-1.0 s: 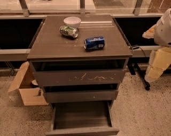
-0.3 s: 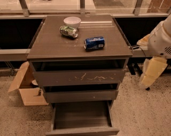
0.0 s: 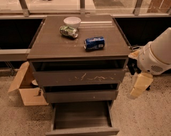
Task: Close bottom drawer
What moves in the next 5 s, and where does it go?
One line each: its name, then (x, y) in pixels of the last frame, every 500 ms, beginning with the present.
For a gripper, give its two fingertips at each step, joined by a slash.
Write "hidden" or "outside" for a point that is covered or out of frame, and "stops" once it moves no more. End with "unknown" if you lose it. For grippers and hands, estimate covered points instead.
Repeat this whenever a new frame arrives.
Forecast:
robot gripper with yellow fingers: (129, 56)/(131, 98) (125, 60)/(128, 101) (117, 70)/(121, 110) (108, 83)/(113, 120) (98, 96)/(105, 131) (93, 105)/(100, 134) (88, 118)/(95, 135) (88, 130)/(94, 135) (88, 135)/(93, 135) (86, 135)/(91, 135) (84, 135)/(90, 135)

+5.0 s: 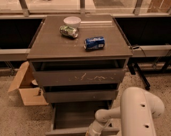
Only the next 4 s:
gray-brown drawer: (82, 119) (82, 119) (82, 119) (82, 117) (82, 114) (82, 112) (82, 110) stops
robot gripper with yellow fingers: (84, 135)/(90, 135) (85, 135)/(90, 135) (85, 135)/(91, 135) (87, 133)/(93, 135) (91, 126)/(96, 135) (93, 123)/(98, 135) (95, 119)/(100, 135) (97, 119)/(99, 129) (98, 116)/(101, 130)

